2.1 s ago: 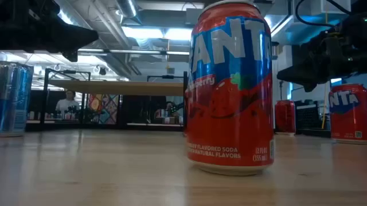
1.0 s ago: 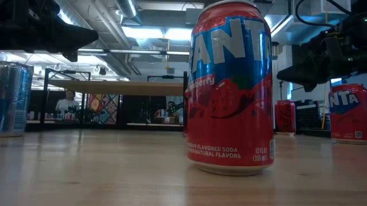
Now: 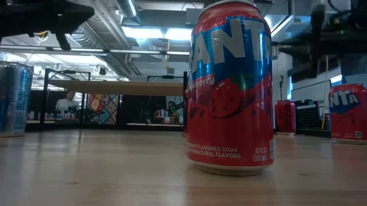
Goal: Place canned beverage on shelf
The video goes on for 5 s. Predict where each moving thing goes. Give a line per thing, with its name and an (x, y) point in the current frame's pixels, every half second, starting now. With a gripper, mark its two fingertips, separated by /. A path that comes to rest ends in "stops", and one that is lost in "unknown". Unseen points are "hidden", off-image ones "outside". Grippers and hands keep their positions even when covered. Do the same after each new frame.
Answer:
red Coca-Cola can: (285, 117) (285, 117) (285, 117) (285, 117) (285, 117) (285, 117) (285, 117) (283, 114) (272, 95) hidden hidden
robot's left gripper: (94, 13)/(94, 11) (96, 16)/(95, 15) (96, 17)/(95, 16) (96, 17)/(96, 16) (96, 19)/(96, 17) (96, 19)/(96, 17) (95, 18)/(95, 17) (95, 21)/(95, 20) (96, 23)/(96, 18) (96, 25)/(96, 14) (96, 25)/(96, 14)
robot's right gripper: (277, 43)/(277, 48) (266, 56)/(269, 57) (275, 72)/(281, 72) (272, 77)/(289, 76) (272, 90)/(289, 89) (275, 99)/(291, 96) (276, 108)/(292, 104) (279, 107)/(290, 105) (267, 86)/(278, 86) (246, 69)/(256, 72) (241, 86)/(250, 87)

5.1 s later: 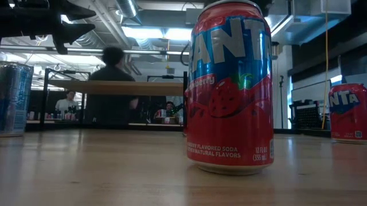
robot's left gripper: (96, 25)/(96, 14) (96, 25)/(96, 14) (95, 25)/(96, 15) (95, 25)/(96, 15) (95, 26)/(96, 15) (95, 26)/(96, 15) (97, 13)/(99, 3) (100, 4)/outside (100, 7)/outside (101, 8)/outside (111, 15)/(115, 8)
robot's right gripper: (240, 90)/(249, 90) (235, 93)/(245, 94) (241, 100)/(251, 99) (233, 85)/(247, 87) (238, 91)/(252, 93) (242, 103)/(255, 103) (238, 74)/(246, 76) (222, 29)/(229, 34) (192, 28)/(201, 35) (177, 37)/(187, 44) (175, 45)/(185, 51)

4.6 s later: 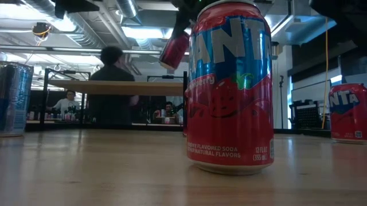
red Coca-Cola can: (174, 51) (174, 56) (172, 56) (171, 56) (171, 59) (171, 63) (171, 67) stops
robot's left gripper: (102, 9)/(105, 1) (115, 13)/(121, 5) (143, 43)/(149, 38) (151, 64)/(156, 61) (154, 63)/(159, 60) (145, 44)/(150, 41) (135, 25)/(139, 19) (135, 25)/(139, 19) (137, 22)/(141, 16) (144, 12)/(146, 2) (152, 16)/(154, 3)
robot's right gripper: (175, 38)/(185, 45) (174, 43)/(184, 50) (173, 41)/(181, 49) (170, 39)/(178, 47) (164, 36)/(172, 44) (166, 42)/(174, 48) (166, 58)/(176, 62) (166, 55)/(179, 61) (198, 17)/(206, 26) outside outside

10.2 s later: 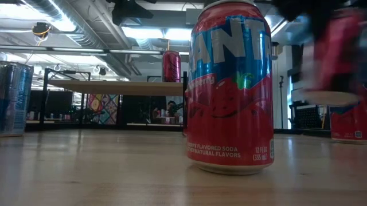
pink cherry Coca-Cola can: (334, 58) (289, 92) (277, 106) (275, 109) stops
robot's left gripper: (153, 17)/(156, 4) (153, 17)/(156, 4) (153, 17)/(156, 5) (162, 16)/(165, 1) (207, 41)/(215, 24) (254, 78)/(270, 66) (245, 95)/(261, 87) (233, 87)/(249, 79) (242, 83)/(258, 71) (235, 101)/(251, 93) (226, 87)/(242, 75)
robot's right gripper: (308, 44)/(327, 55) (266, 79)/(293, 83) (253, 87)/(286, 92) (270, 49)/(290, 60) (288, 73)/(293, 80) (277, 88)/(278, 87) (284, 92)/(282, 94) (291, 85)/(281, 94) (295, 95)/(286, 92) (277, 87)/(272, 89) (294, 76)/(284, 85)

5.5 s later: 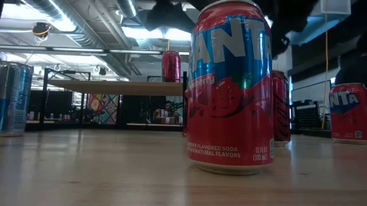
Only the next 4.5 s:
pink cherry Coca-Cola can: (272, 108) (272, 108) (271, 108) (266, 94) hidden (177, 37) (170, 60) stops
robot's left gripper: (199, 34)/(210, 18) (194, 34)/(206, 17) (195, 34)/(206, 18) outside outside outside outside outside outside outside
robot's right gripper: (263, 46)/(257, 64) (265, 67)/(256, 79) (267, 84)/(258, 93) (257, 67)/(252, 76) outside/(220, 13) (175, 18)/(184, 27) (167, 42)/(177, 49) (166, 48)/(176, 54) (167, 38)/(181, 48) (195, 3)/(205, 17)

